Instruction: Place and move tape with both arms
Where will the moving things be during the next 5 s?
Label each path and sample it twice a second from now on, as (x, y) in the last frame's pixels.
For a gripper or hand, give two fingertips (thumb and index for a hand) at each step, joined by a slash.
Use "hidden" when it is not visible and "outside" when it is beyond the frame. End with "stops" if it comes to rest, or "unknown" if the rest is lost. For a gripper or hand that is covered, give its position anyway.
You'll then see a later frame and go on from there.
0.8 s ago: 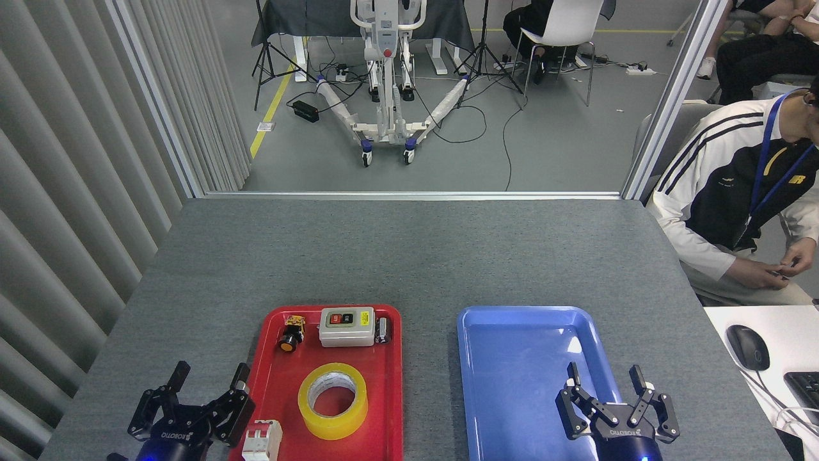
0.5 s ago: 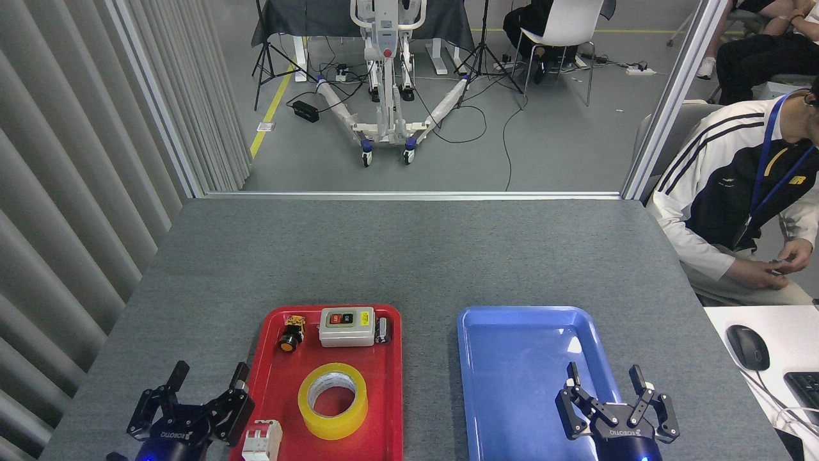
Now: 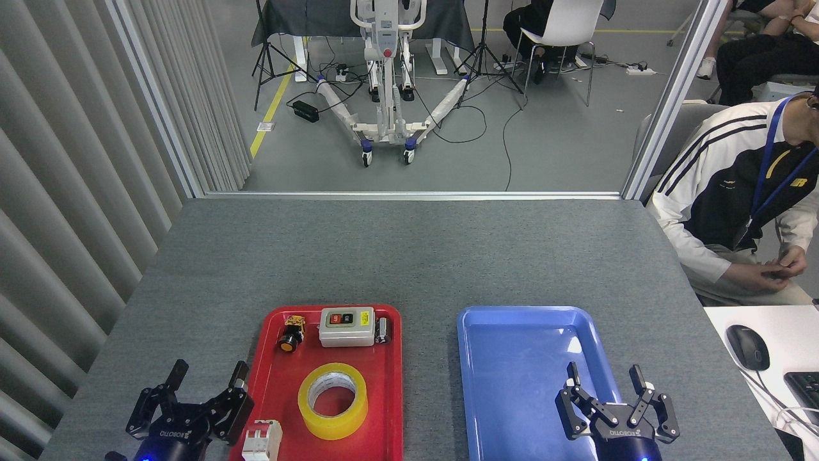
yellow tape roll: (333, 401) (333, 401) (333, 401) (333, 401) (333, 401) (371, 367) (412, 351) (433, 363) (451, 376) (465, 395) (483, 400)
human hand on the left: (782, 268)/(788, 280) (781, 271)/(787, 286) (788, 284)/(795, 298) (788, 294)/(796, 301) stops
human hand on the right: (781, 264)/(778, 274) (782, 268)/(781, 278) (787, 279)/(792, 289) (788, 288)/(798, 297) stops
robot's left gripper: (190, 358)/(244, 360) (211, 343)/(263, 348) (271, 341)/(318, 353) (290, 362)/(334, 376) (308, 386)/(312, 388) (348, 361)/(348, 361) (399, 332)/(399, 332) (431, 348)/(431, 348) (442, 356)/(442, 356) (435, 359)/(457, 387) (400, 328)/(418, 347)
robot's right gripper: (628, 366)/(571, 365) (629, 367)/(572, 366) (634, 367)/(577, 365) (638, 366)/(580, 365) (638, 366)/(580, 364) (636, 366)/(579, 365) (625, 364)/(569, 366) (558, 372)/(515, 410) (494, 386)/(457, 437) (445, 416)/(438, 427) (445, 427)/(445, 427)

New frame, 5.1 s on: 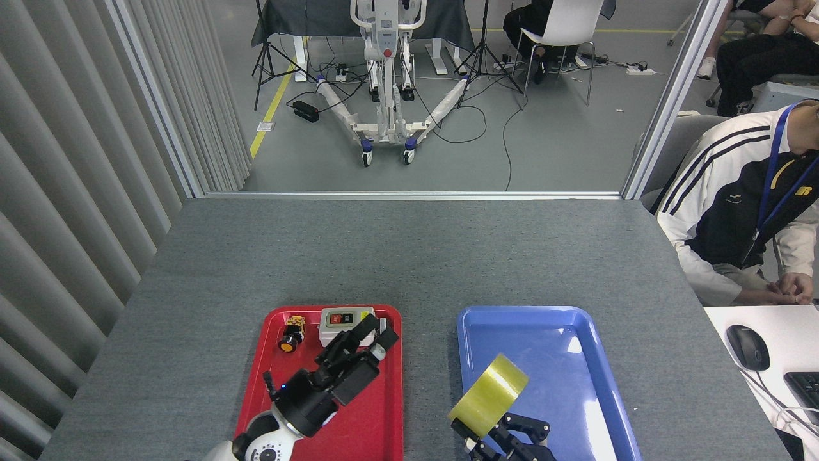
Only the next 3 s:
yellow tape roll: (489, 396) (544, 370) (548, 384) (547, 394) (546, 386) stops
robot's left gripper: (377, 315)/(392, 330) (221, 322)/(267, 331) (215, 342)/(271, 349) (220, 353)/(275, 359) (206, 354)/(263, 356) stops
robot's right gripper: (458, 415)/(458, 415) (512, 384)/(512, 384) (521, 395)/(513, 398) (541, 395)/(496, 412) (558, 365)/(511, 378) (617, 361)/(560, 365) (622, 365)/(565, 369)

